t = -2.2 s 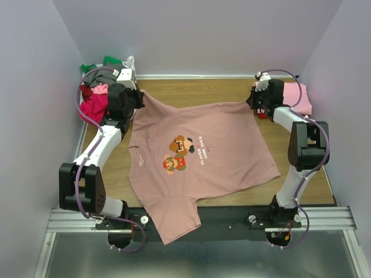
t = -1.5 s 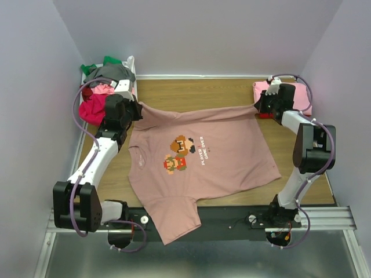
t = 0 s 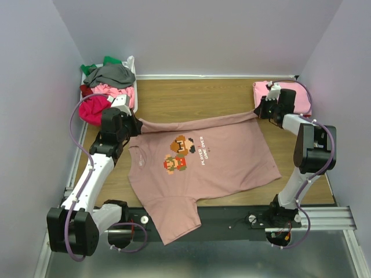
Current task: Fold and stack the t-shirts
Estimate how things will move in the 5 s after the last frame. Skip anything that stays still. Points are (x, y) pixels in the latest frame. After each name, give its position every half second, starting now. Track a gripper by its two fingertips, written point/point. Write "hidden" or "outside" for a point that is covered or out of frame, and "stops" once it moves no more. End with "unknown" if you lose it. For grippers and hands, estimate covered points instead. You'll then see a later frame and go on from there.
robot's left gripper: (141, 123)/(141, 123) (142, 128)/(142, 128) (144, 132)/(144, 132) (146, 135)/(146, 135) (149, 142)/(149, 142) (143, 147)/(158, 145) (152, 133)/(164, 132) (152, 138)/(161, 138) (156, 142)/(160, 142) (160, 146)/(160, 146) (164, 150)/(164, 150)
robot's right gripper: (255, 111)/(255, 111) (256, 112)/(256, 112) (260, 111)/(269, 110) (257, 113)/(265, 112) (255, 116)/(263, 115) (255, 116)/(263, 115) (254, 117)/(262, 116) (256, 118)/(264, 116) stops

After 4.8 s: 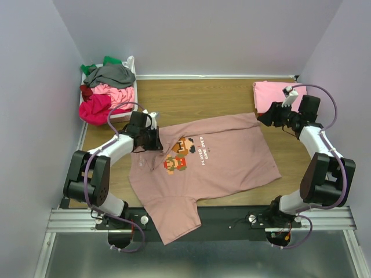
robot's left gripper: (163, 148)/(163, 148) (168, 151)/(168, 151) (174, 155)/(174, 155) (181, 160)/(182, 160) (171, 138)/(182, 140) (173, 154)/(173, 154) (179, 159)/(179, 159) (183, 160)/(186, 160) (147, 127)/(158, 124) (128, 140)/(137, 133) (131, 139)/(135, 135)
robot's right gripper: (258, 118)/(266, 117) (259, 118)/(267, 117) (259, 118)/(267, 117) (259, 118)/(267, 117) (258, 119)/(266, 117) (257, 121)/(265, 120) (257, 122)/(265, 121) (257, 122)/(265, 121) (256, 125)/(264, 123) stops

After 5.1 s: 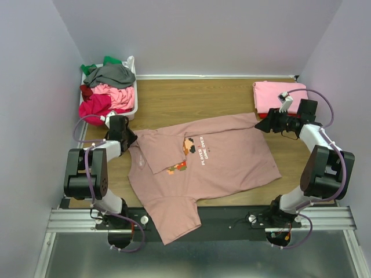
dusty pink t-shirt with pixel game print: (196, 165) (196, 165) (190, 164) (190, 164) (190, 164) (190, 163) (191, 158) (192, 151) stops
robot's left gripper: (132, 138)/(135, 135) (129, 138)/(129, 138) (117, 141)/(117, 141) (118, 140)/(118, 140) (119, 140)/(119, 140) (120, 140)/(120, 140) (120, 140)/(120, 140) (119, 135)/(122, 132) (121, 113)/(133, 109) (159, 120)/(173, 129) (182, 185)/(192, 193)
robot's right gripper: (255, 126)/(263, 125) (255, 126)/(262, 125) (252, 126)/(259, 125) (237, 105)/(245, 103) (237, 111)/(241, 110) (238, 104)/(238, 104) (237, 100)/(237, 100) (239, 90)/(239, 90) (233, 92)/(245, 87) (233, 149)/(238, 131) (235, 154)/(242, 137)

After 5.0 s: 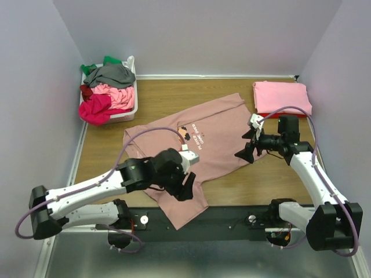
robot's left gripper: (182, 188)/(192, 197) (177, 212)/(185, 221) (176, 225)/(183, 233) (176, 227)/(179, 231) (177, 227)/(177, 227) (178, 226)/(178, 226) (183, 216)/(183, 216) (183, 203)/(183, 203) (182, 194)/(182, 194) (181, 181)/(181, 181) (182, 176)/(182, 176)
robot's right gripper: (235, 154)/(242, 137) (236, 153)/(243, 137) (236, 153)/(244, 137) (236, 153)/(244, 138) (236, 153)/(244, 137) (237, 153)/(244, 137) (237, 153)/(245, 137) (237, 153)/(245, 137) (237, 153)/(245, 138) (245, 151)/(253, 136) (274, 153)/(277, 140)

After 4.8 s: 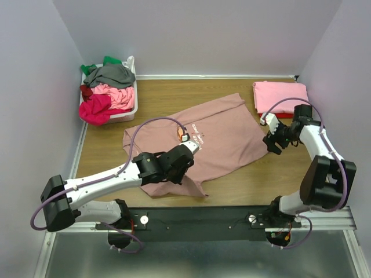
robot's left gripper: (182, 177)/(182, 177) (182, 179)/(182, 179) (181, 185)/(181, 185) (180, 186)/(180, 186) (180, 185)/(180, 185) (180, 185)/(180, 185) (180, 185)/(180, 185) (180, 186)/(180, 186) (178, 183)/(178, 183) (175, 166)/(175, 166) (169, 152)/(169, 152)
robot's right gripper: (267, 150)/(274, 137) (271, 155)/(271, 143) (268, 152)/(267, 142) (268, 152)/(267, 147) (270, 153)/(270, 147) (271, 155)/(270, 148) (267, 155)/(267, 150) (269, 151)/(269, 151) (273, 155)/(273, 155) (269, 150)/(269, 150) (268, 142)/(268, 142)

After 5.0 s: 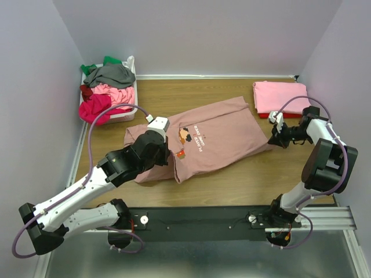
robot's left gripper: (169, 152)/(169, 152) (162, 146)/(162, 146) (155, 138)/(155, 138) (153, 134)/(153, 134) (152, 132)/(152, 132) (152, 132)/(152, 132) (150, 131)/(150, 131) (151, 130)/(151, 130) (151, 130)/(151, 130) (153, 126)/(153, 126) (156, 125)/(156, 125)
robot's right gripper: (268, 142)/(268, 142) (265, 136)/(265, 136) (263, 126)/(263, 126) (259, 125)/(259, 125) (257, 123)/(257, 123) (255, 123)/(255, 123) (253, 121)/(253, 121) (253, 121)/(253, 121) (252, 118)/(258, 112) (243, 130)/(249, 121) (241, 134)/(246, 125)

